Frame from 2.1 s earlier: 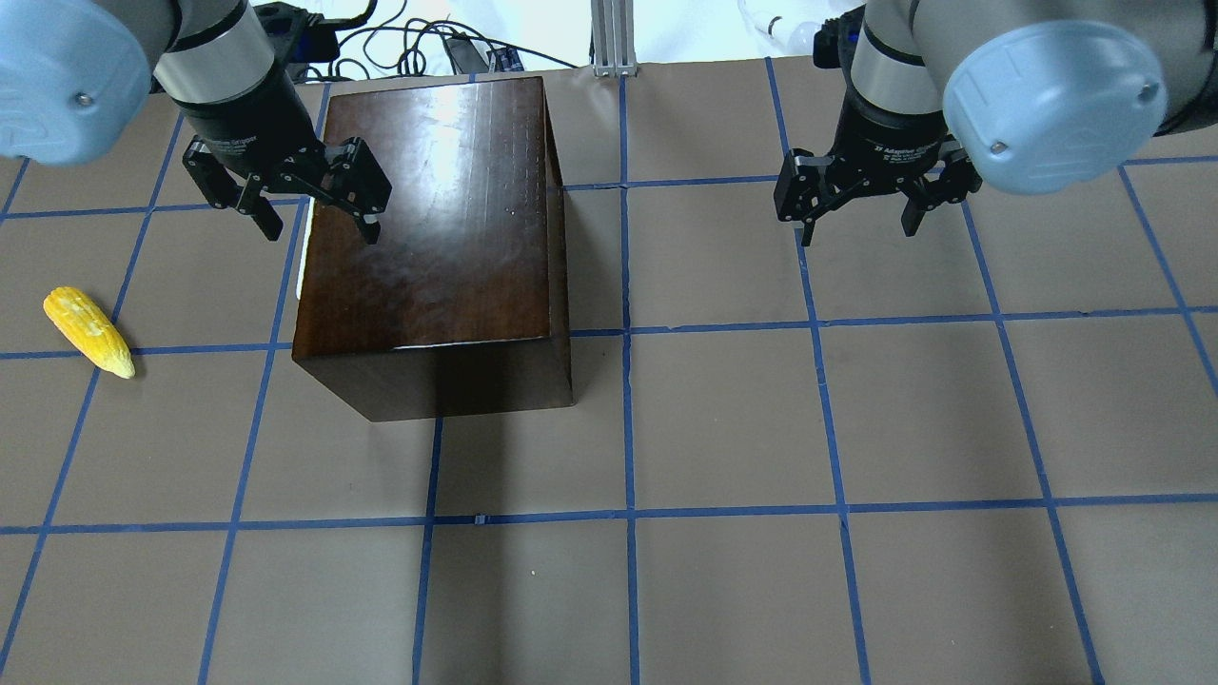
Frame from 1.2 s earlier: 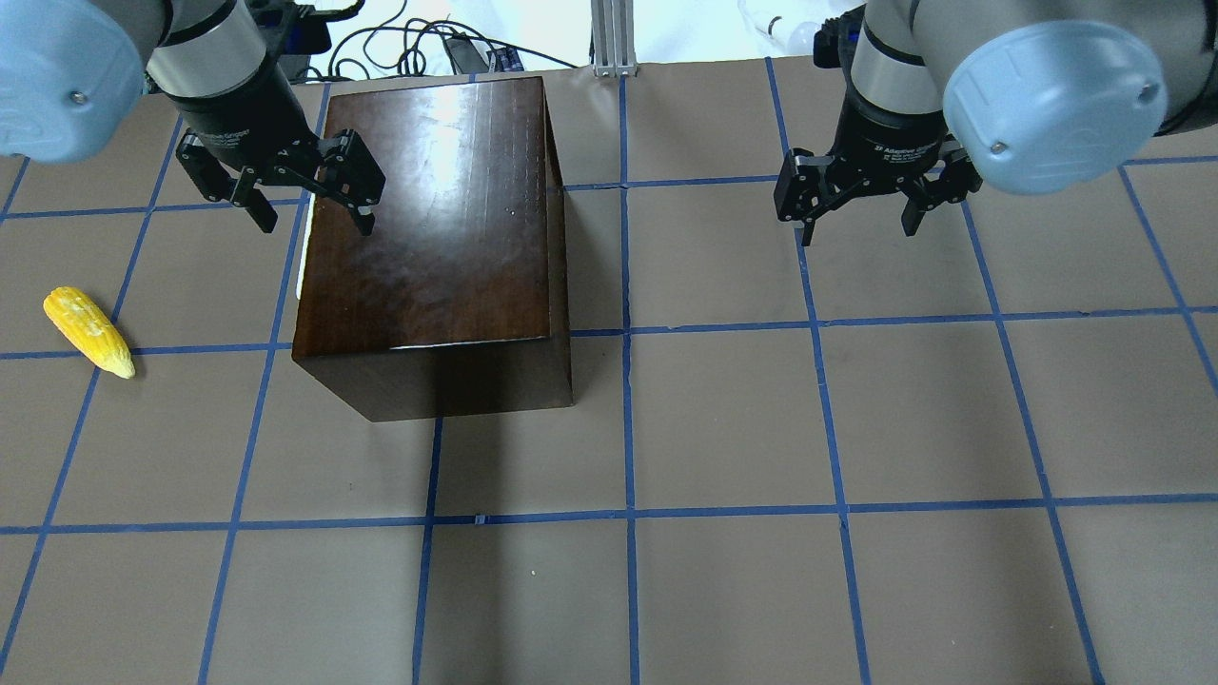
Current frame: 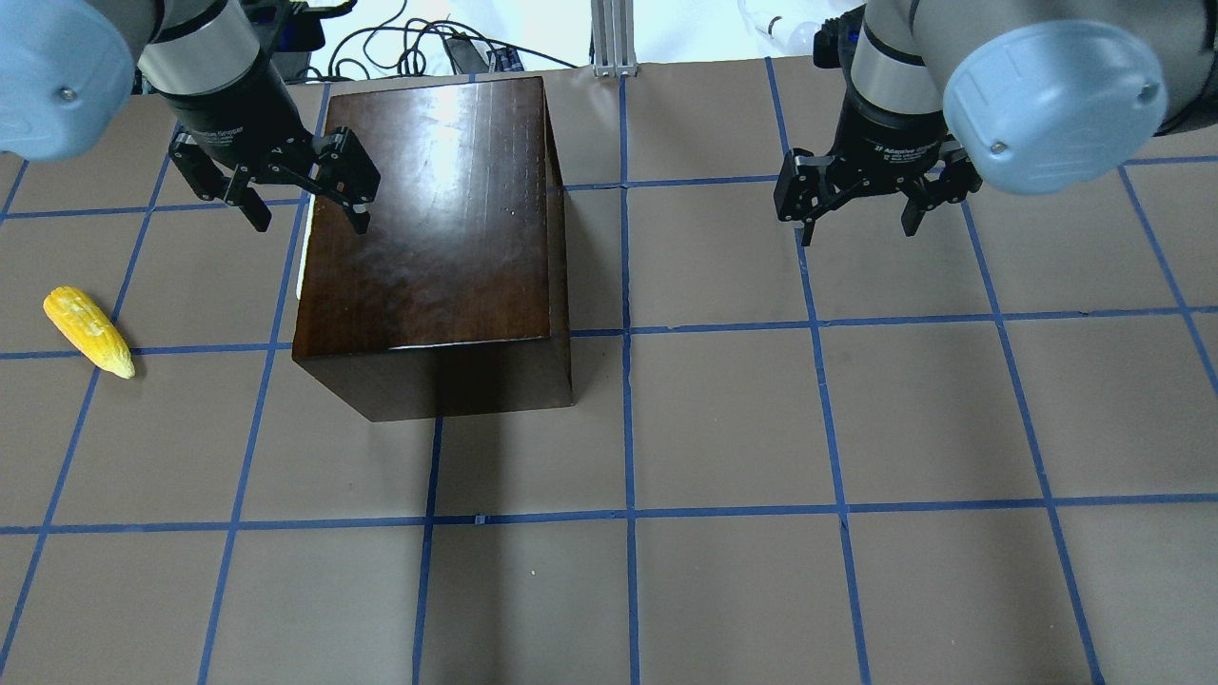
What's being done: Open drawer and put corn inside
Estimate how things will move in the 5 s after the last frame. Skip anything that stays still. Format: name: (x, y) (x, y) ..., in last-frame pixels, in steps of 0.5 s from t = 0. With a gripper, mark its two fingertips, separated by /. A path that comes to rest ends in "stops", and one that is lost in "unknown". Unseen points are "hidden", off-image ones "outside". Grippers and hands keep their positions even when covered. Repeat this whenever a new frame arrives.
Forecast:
robot's left gripper: (272, 225)/(362, 227) (230, 220)/(319, 212) (141, 217)/(222, 201) (132, 227)/(200, 208) (189, 233)/(249, 216) (224, 239)/(279, 221) (243, 244)/(295, 227) (259, 246)/(308, 229) (269, 249)/(316, 232) (277, 251)/(322, 234) (281, 256)/(326, 239)

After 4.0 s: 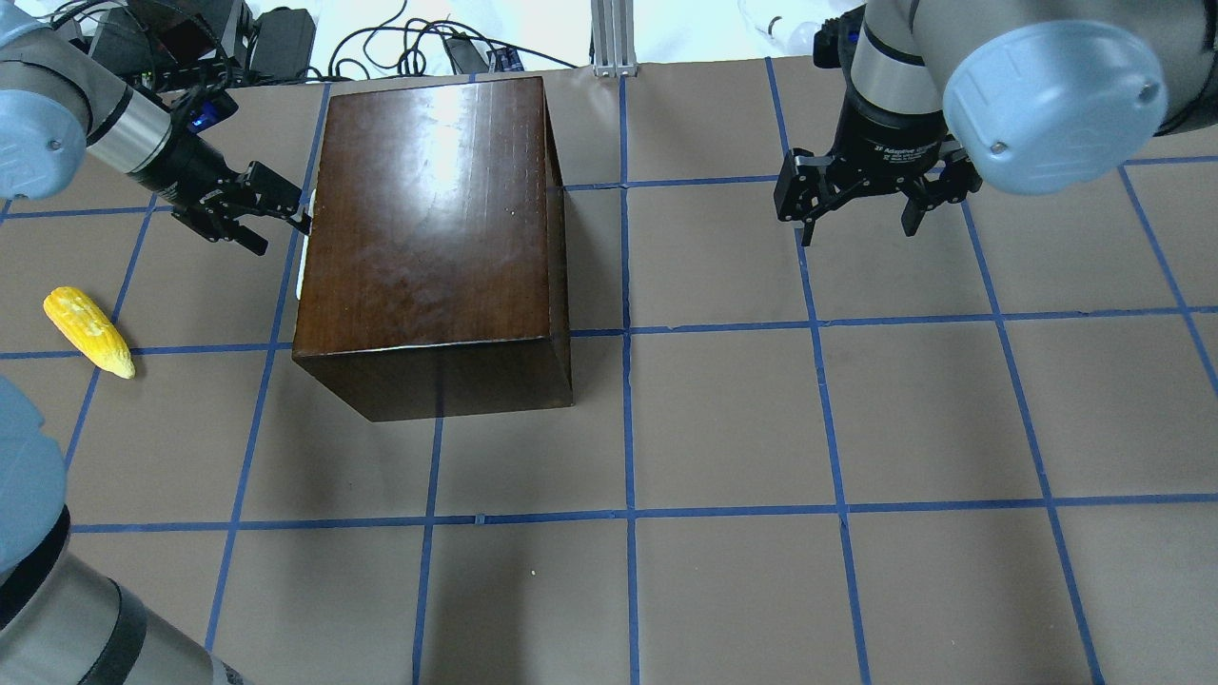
wooden drawer with white handle: (392, 251) (392, 251) (392, 251) (391, 251) (385, 253) (377, 253) (370, 253) (360, 254) (342, 256) (325, 257) (305, 258)
robot's left gripper: (269, 249)/(315, 232) (277, 251)/(322, 234) (281, 256)/(326, 239) (276, 255)/(320, 240) (268, 254)/(311, 241) (256, 256)/(300, 246) (246, 250)/(290, 243) (243, 244)/(287, 239) (223, 248)/(266, 244) (204, 249)/(248, 247) (179, 251)/(223, 252)

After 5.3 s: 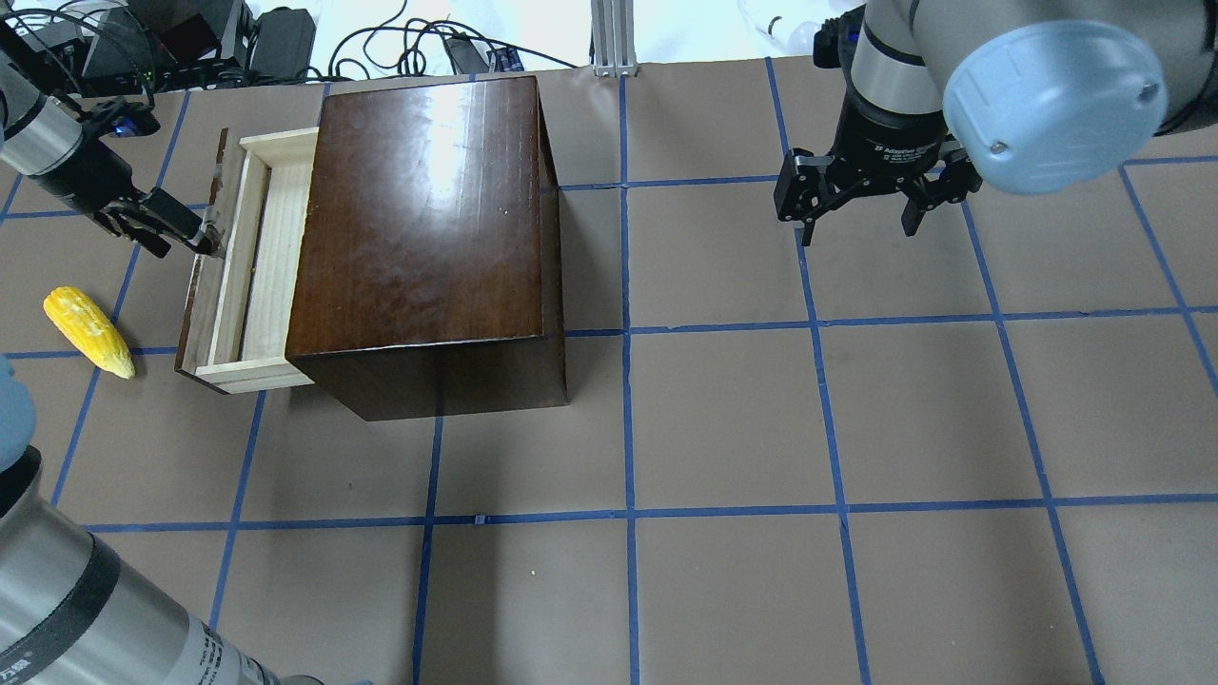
robot's left gripper: (168, 253)/(212, 255) (149, 251)/(193, 253) (88, 244)/(142, 240) (19, 277)/(84, 256) outside/(54, 267) outside/(58, 275) (15, 331)/(82, 295) (26, 338)/(91, 301) (44, 347)/(104, 307) (59, 346)/(107, 312) (60, 328)/(87, 310)

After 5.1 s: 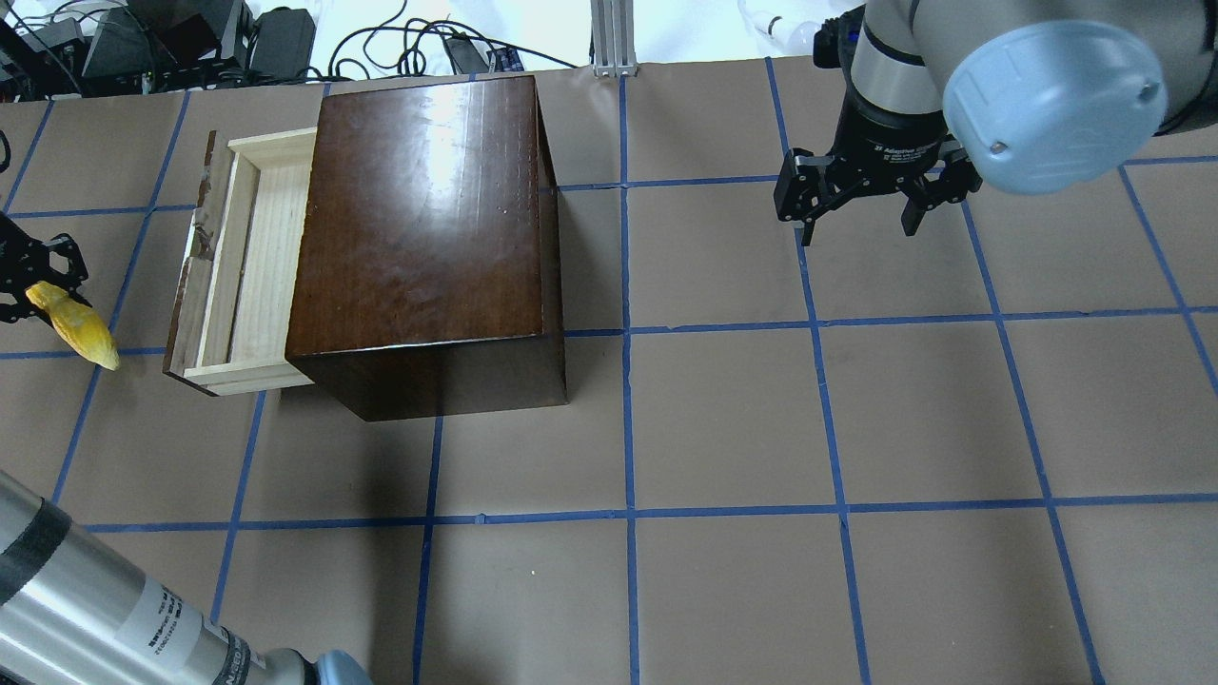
yellow corn cob: (74, 323) (27, 297) (20, 233) (69, 186) (120, 171) (172, 195) (223, 220) (255, 237) (260, 240) (253, 247) (251, 247)
robot's left gripper: (57, 324)/(85, 307) (9, 288)/(41, 272) outside (28, 154)/(54, 150) (145, 158)/(167, 154) (215, 195)/(236, 191) (243, 218)/(264, 215) (254, 224)/(275, 221) (237, 220)/(293, 212) (210, 186)/(286, 177) (249, 145)/(331, 138)

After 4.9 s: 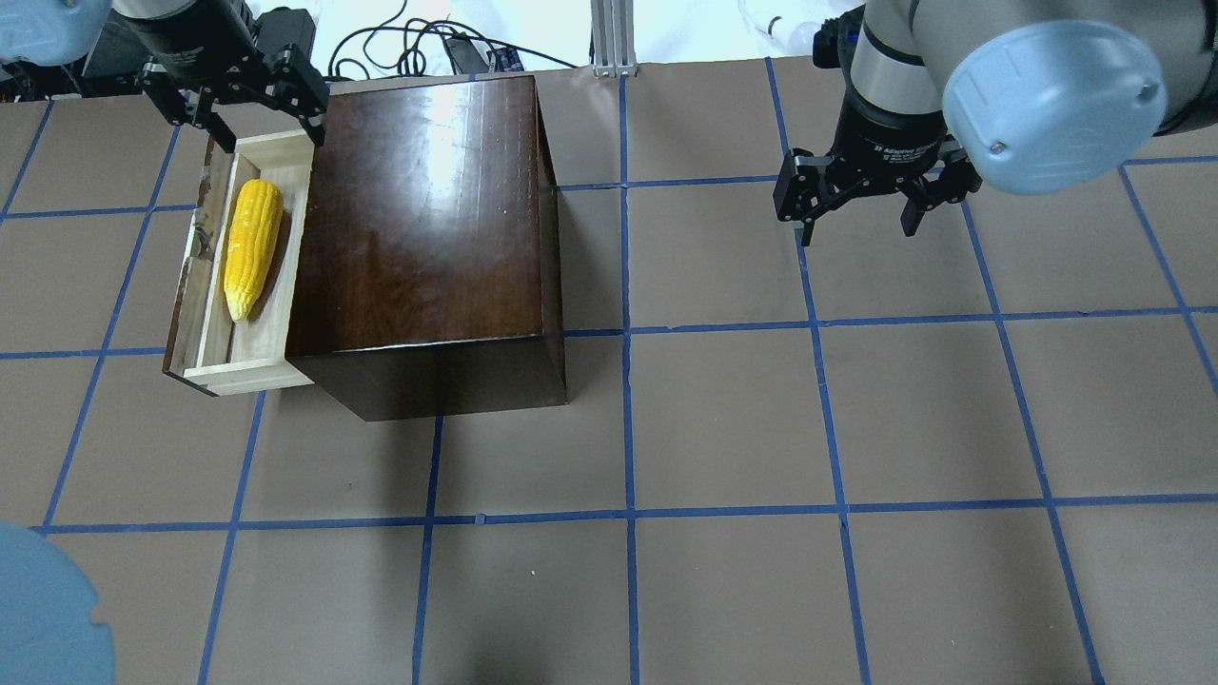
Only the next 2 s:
robot's left gripper: (236, 148)/(318, 141) (324, 150)/(411, 143) (338, 193)/(426, 187) (316, 199)/(405, 191) (313, 215)/(404, 207)

